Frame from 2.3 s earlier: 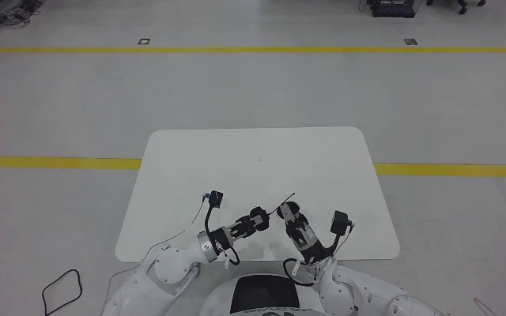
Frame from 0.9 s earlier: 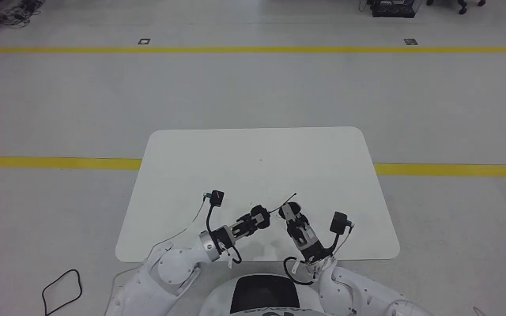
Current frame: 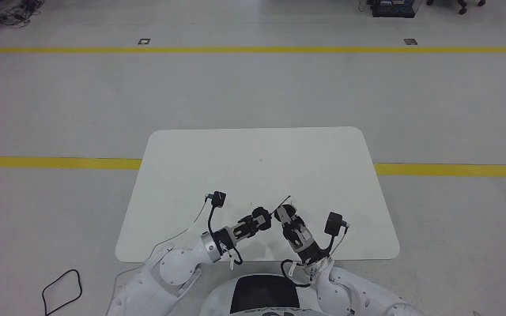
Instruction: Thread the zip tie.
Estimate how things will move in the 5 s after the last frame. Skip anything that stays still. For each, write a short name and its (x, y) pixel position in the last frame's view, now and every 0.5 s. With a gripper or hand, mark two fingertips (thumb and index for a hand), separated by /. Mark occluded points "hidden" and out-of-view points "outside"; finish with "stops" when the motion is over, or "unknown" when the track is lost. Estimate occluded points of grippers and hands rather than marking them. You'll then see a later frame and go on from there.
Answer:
black zip tie: (279, 206) (276, 208) (273, 210) (260, 208) (251, 203) (244, 201) (248, 205) (254, 208) (258, 211) (263, 211) (266, 209)
black zip tie: (259, 219) (257, 218) (256, 217) (249, 213) (241, 210) (234, 208) (236, 212) (242, 216) (246, 220) (253, 223) (257, 223)
robot's left gripper: (269, 214)/(269, 214) (269, 215)/(270, 215) (267, 212)/(267, 212) (261, 210)/(261, 210) (249, 201)/(249, 201) (242, 201)/(242, 201) (246, 206)/(246, 206) (246, 206)/(246, 206) (255, 215)/(255, 215) (265, 219)/(264, 218) (265, 217)/(265, 217)
robot's right gripper: (279, 206)/(279, 206) (276, 208)/(276, 208) (276, 212)/(283, 205) (281, 219)/(294, 205) (279, 210)/(287, 205) (284, 214)/(284, 220) (286, 227)/(281, 234) (287, 224)/(281, 234) (308, 219)/(284, 239) (309, 212)/(283, 234) (310, 210)/(282, 232)

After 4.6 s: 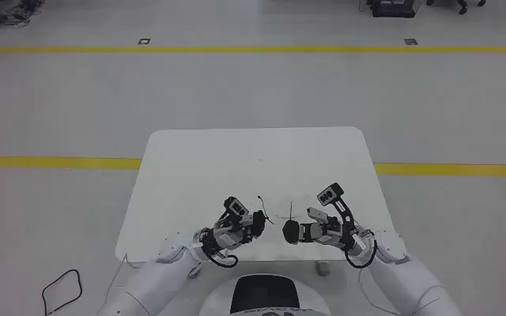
black zip tie: (264, 211) (266, 209) (270, 204) (271, 204) (272, 205) (273, 205) (273, 207) stops
black zip tie: (255, 224) (258, 223) (262, 216) stops
robot's left gripper: (264, 218)/(264, 217) (267, 215)/(267, 215) (270, 209)/(270, 209) (270, 206)/(269, 205) (272, 211)/(272, 210) stops
robot's right gripper: (311, 210)/(283, 232) (309, 207)/(281, 229) (310, 201)/(279, 222) (315, 202)/(280, 223) (289, 210)/(283, 214) (285, 212)/(281, 215) (281, 214)/(280, 214) (281, 213)/(280, 213) stops

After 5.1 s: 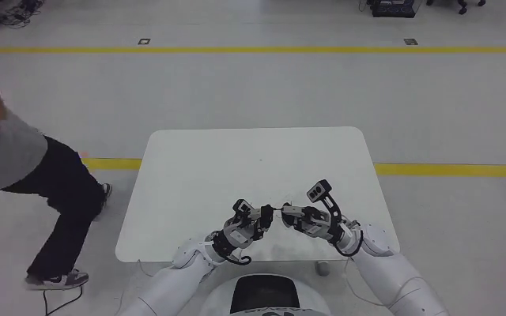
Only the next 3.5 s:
black zip tie: (274, 209) (273, 210) (273, 211) (272, 212) (272, 214) (272, 216) (274, 220) (270, 221)
hand on the left: outside (168, 5)/(171, 8) (181, 14)/(173, 16) outside outside outside outside outside
hand on the right: outside (176, 8)/(177, 12) (256, 28)/(255, 32) outside outside outside outside outside
robot's right gripper: (281, 209)/(281, 210) (279, 209)/(279, 210) (277, 210)/(277, 211) (274, 211)/(274, 212) (271, 212)/(271, 212) (271, 211)/(271, 211) (280, 200)/(276, 204) (303, 188)/(280, 212)

